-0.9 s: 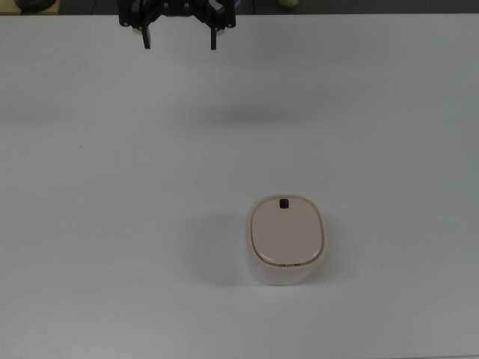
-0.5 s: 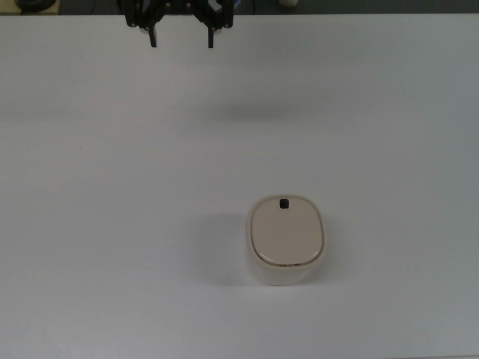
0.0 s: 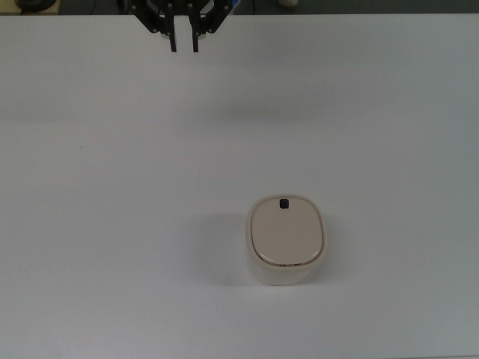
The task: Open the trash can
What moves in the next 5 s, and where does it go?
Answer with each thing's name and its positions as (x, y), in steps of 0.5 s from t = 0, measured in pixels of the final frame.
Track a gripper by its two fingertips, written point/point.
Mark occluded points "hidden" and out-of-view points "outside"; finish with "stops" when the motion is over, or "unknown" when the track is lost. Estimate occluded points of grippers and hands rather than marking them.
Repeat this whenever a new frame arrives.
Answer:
gripper: (176, 48)/(197, 48) (187, 49)/(187, 49) (205, 86)/(206, 86) (243, 158)/(243, 158) (270, 201)/(271, 201) (288, 210)/(288, 210) (288, 213)/(288, 213) (279, 179)/(279, 178) (238, 82)/(239, 82) (197, 43)/(215, 42) (178, 43)/(227, 42)

